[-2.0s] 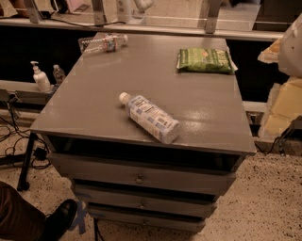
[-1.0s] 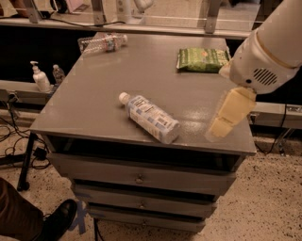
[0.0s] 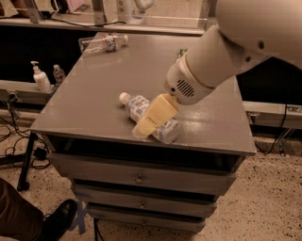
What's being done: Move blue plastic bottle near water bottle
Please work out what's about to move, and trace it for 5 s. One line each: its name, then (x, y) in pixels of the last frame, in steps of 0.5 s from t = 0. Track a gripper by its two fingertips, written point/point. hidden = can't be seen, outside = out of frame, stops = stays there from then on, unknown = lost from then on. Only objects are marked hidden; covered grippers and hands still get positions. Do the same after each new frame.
blue-labeled plastic bottle: (151, 118) (151, 118) (151, 118) (151, 117) (150, 112) (152, 105) (153, 94) (152, 90) (148, 78) (145, 66) (145, 55)
robot gripper: (137, 137)/(167, 87) (128, 141)/(166, 95) (132, 140)/(170, 100) (138, 136)/(169, 103) (143, 128)/(161, 108) (146, 119)/(162, 100) (147, 108)/(164, 89) (145, 103)/(163, 86) (141, 89)/(159, 74) (137, 75)/(155, 62) (137, 62)/(156, 52)

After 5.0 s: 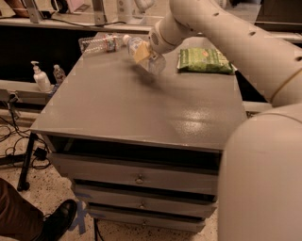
blue-labeled plastic bottle: (145, 55) (151, 52) (150, 49) (148, 46) (146, 48) (145, 48) (143, 48) (142, 49) stops
robot gripper: (137, 62)/(156, 52) (141, 58)/(160, 49) (140, 54)/(161, 47) (138, 51)/(159, 45) (136, 52)/(157, 46) (134, 53)/(156, 46) (133, 53)/(155, 46) (127, 51)/(157, 47) (122, 47)/(163, 44) (127, 38)/(169, 35) (143, 22)/(178, 16)

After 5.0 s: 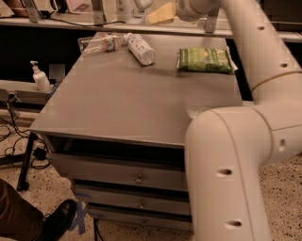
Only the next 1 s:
robot gripper: (143, 22)/(178, 16) (166, 10)/(197, 3) (183, 25)/(210, 11)

